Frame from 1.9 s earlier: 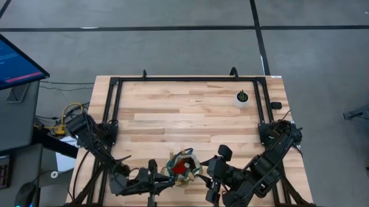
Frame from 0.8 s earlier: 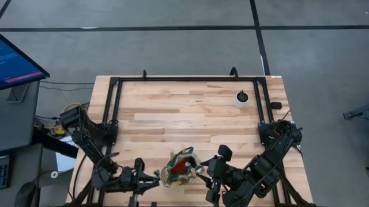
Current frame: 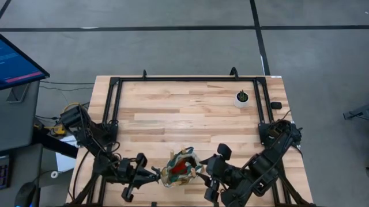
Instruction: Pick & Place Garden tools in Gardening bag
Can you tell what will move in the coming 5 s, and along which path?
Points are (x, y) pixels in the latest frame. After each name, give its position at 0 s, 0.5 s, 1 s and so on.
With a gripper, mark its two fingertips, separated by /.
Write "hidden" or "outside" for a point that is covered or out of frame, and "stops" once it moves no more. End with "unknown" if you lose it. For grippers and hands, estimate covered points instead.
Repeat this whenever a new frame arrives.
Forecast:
robot's left gripper: (155, 176)/(155, 178) (159, 181)/(158, 182) (154, 182)/(154, 183) (156, 178)/(156, 180) (161, 174)/(160, 176) (162, 174)/(161, 175) (163, 176)/(163, 177) (158, 178)/(158, 180) (163, 177)/(162, 178) (168, 183)/(168, 184) (166, 185)/(166, 187)
robot's right gripper: (196, 172)/(199, 163) (193, 168)/(197, 159) (193, 168)/(197, 159) (192, 165)/(196, 156) (191, 164)/(195, 155) stops

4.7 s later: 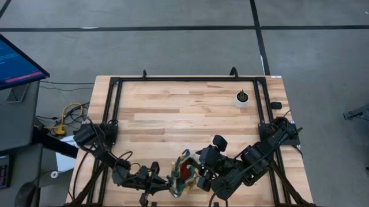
robot's left gripper: (170, 185)/(169, 187) (165, 185)/(165, 187) (171, 186)/(170, 188) (176, 183)/(176, 185) (177, 185)/(175, 192) (170, 189)/(166, 199) (140, 159)/(136, 165) (114, 124)/(114, 124) (121, 131)/(121, 131) (125, 135)/(125, 135) (127, 129)/(127, 129)
robot's right gripper: (192, 162)/(195, 153) (192, 162)/(195, 153) (192, 162)/(195, 153) (191, 162)/(195, 153) (191, 160)/(195, 151) (190, 161)/(194, 152) (188, 149)/(191, 139) (228, 104)/(230, 100) (238, 107)/(238, 106) (238, 114)/(238, 114) (246, 105)/(246, 105)

